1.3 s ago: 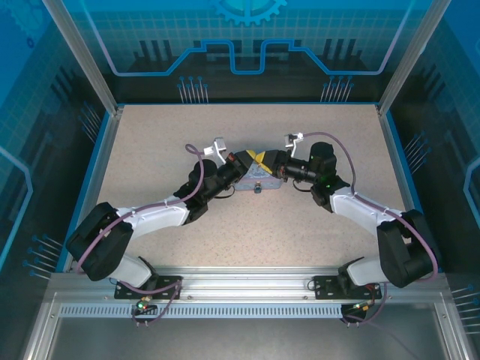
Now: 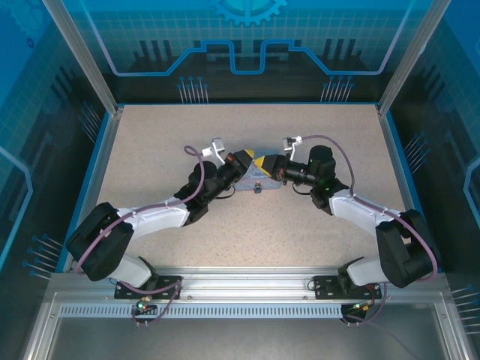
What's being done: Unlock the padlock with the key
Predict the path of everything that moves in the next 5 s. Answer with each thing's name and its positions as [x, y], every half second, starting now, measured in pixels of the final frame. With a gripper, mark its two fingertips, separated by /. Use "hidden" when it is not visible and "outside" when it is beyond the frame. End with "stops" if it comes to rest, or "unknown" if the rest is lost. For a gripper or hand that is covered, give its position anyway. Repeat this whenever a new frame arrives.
small silver key: [253, 160] [253, 161] [253, 161] [253, 162] [252, 164] [262, 166] [286, 173] [289, 167] [282, 143] [267, 147] [263, 146]
robot's left gripper: [252, 153]/[252, 153] [251, 156]/[251, 156] [250, 159]/[251, 159] [250, 159]/[250, 158] [250, 158]/[250, 158] [232, 159]/[240, 150] [232, 182]/[253, 181] [237, 205]/[258, 210] [244, 197]/[265, 202] [250, 190]/[271, 196] [254, 187]/[274, 192]
robot's right gripper: [256, 162]/[256, 163] [256, 163]/[256, 164] [256, 162]/[256, 164] [256, 162]/[257, 164] [255, 164]/[256, 164] [268, 167]/[268, 167] [290, 172]/[290, 172] [292, 168]/[292, 168] [285, 143]/[285, 143] [268, 147]/[268, 147] [265, 146]/[265, 147]

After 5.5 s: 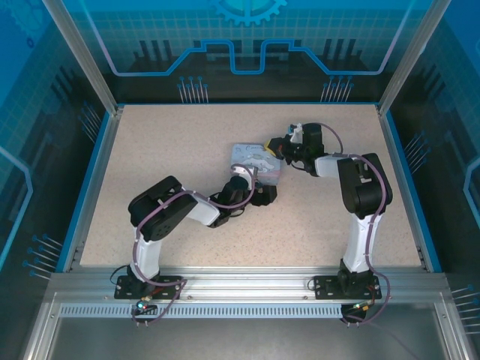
small blue padlock: [257, 185] [256, 184] [255, 184] [254, 184] hidden hidden hidden [258, 175] [259, 169] stops
small silver key: [263, 146] [263, 146] [262, 146] [262, 146] [263, 145] [267, 142] [270, 139] [283, 148] [281, 181] [276, 186] [271, 182]
robot's left gripper: [254, 184]/[274, 188] [255, 186]/[271, 187] [256, 186]/[268, 185] [256, 185]/[266, 184] [255, 185]/[262, 185] [257, 185]/[259, 185] [259, 189]/[261, 188] [259, 183]/[261, 182] [259, 174]/[260, 173] [258, 171]/[258, 170] [256, 168]/[256, 166]
robot's right gripper: [265, 146]/[265, 146] [265, 146]/[265, 146] [264, 146]/[264, 146] [264, 146]/[264, 146] [263, 146]/[264, 146] [263, 146]/[264, 146] [267, 142]/[267, 142] [288, 135]/[289, 135] [284, 184]/[284, 184] [280, 184]/[280, 184] [275, 181]/[275, 181]

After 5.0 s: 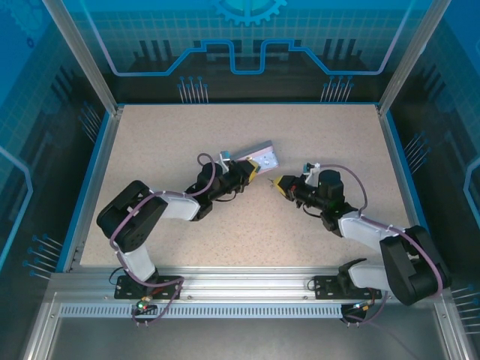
small silver key: [271, 182] [269, 175] [266, 174] [264, 173] stops
robot's right gripper: [275, 181]/[275, 181] [272, 174]/[272, 175] [269, 175]/[269, 175] [268, 173]/[268, 173] [267, 174]/[267, 174] [267, 173]/[267, 174] [267, 172]/[267, 173] [267, 173]/[267, 173] [266, 172]/[266, 172] [264, 170]/[264, 170] [262, 168]/[263, 169]

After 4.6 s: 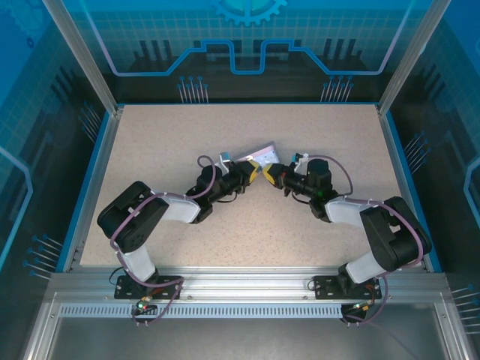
robot's right gripper: [264, 170]/[264, 170] [262, 168]/[262, 169] [261, 166]/[261, 166] [257, 161]/[260, 171] [265, 173]/[273, 187] [273, 167]/[285, 166] [269, 180]/[278, 173] [263, 190]/[271, 181] [261, 186]/[269, 178] [264, 183]/[270, 177] [265, 180]/[265, 180]

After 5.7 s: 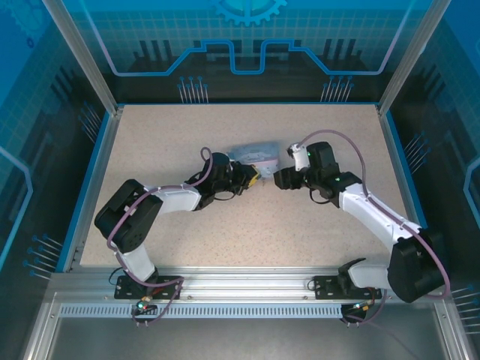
small blue padlock: [258, 175] [257, 191] [258, 191] [257, 188] [256, 183] stops
small silver key: [263, 182] [261, 196] [265, 196] [264, 194] [263, 192] [262, 191] hidden [257, 191] hidden [257, 193] [256, 193]
robot's left gripper: [257, 176]/[258, 174] [252, 195]/[262, 184] [237, 191]/[256, 179] [226, 186]/[245, 174] [221, 188]/[240, 176] [220, 187]/[238, 175] [218, 185]/[234, 171] [218, 183]/[234, 169] [218, 183]/[233, 169] [218, 183]/[233, 169] [213, 172]/[234, 161]
robot's right gripper: [275, 176]/[289, 171] [274, 182]/[287, 182] [265, 184]/[279, 187] [252, 174]/[265, 177] [259, 183]/[269, 185] [258, 185]/[267, 185] [256, 185]/[257, 184] [256, 185]/[257, 185] stops

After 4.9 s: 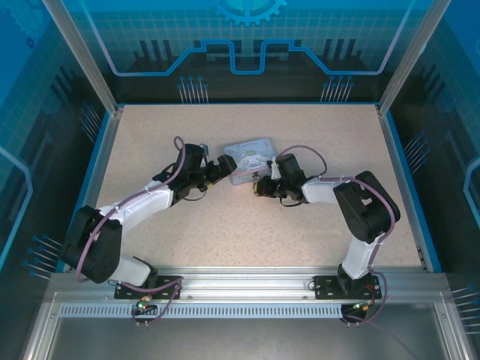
small blue padlock: [257, 182] [258, 182] [258, 182] [258, 181] [258, 180] [258, 179] [259, 178] [259, 176] [261, 174] [265, 171] [267, 170]
small silver key: [257, 193] [255, 193] [254, 191] [254, 190] [253, 188] [252, 186] [253, 184] [254, 182] [256, 179] [259, 177] [261, 176]
robot's left gripper: [215, 178]/[233, 166] [210, 172]/[233, 164] [209, 176]/[233, 171] [210, 176]/[234, 171] [210, 176]/[234, 171] [210, 176]/[234, 171] [211, 175]/[235, 171] [211, 175]/[235, 170] [213, 175]/[237, 170] [213, 175]/[237, 170] [210, 183]/[234, 179]
robot's right gripper: [257, 188]/[257, 189] [258, 188]/[258, 189] [257, 188]/[257, 188] [257, 187]/[258, 188] [256, 184]/[256, 185] [256, 183]/[256, 183] [257, 182]/[257, 182] [257, 180]/[257, 180] [260, 177]/[260, 177] [262, 175]/[262, 175] [265, 171]/[265, 172]

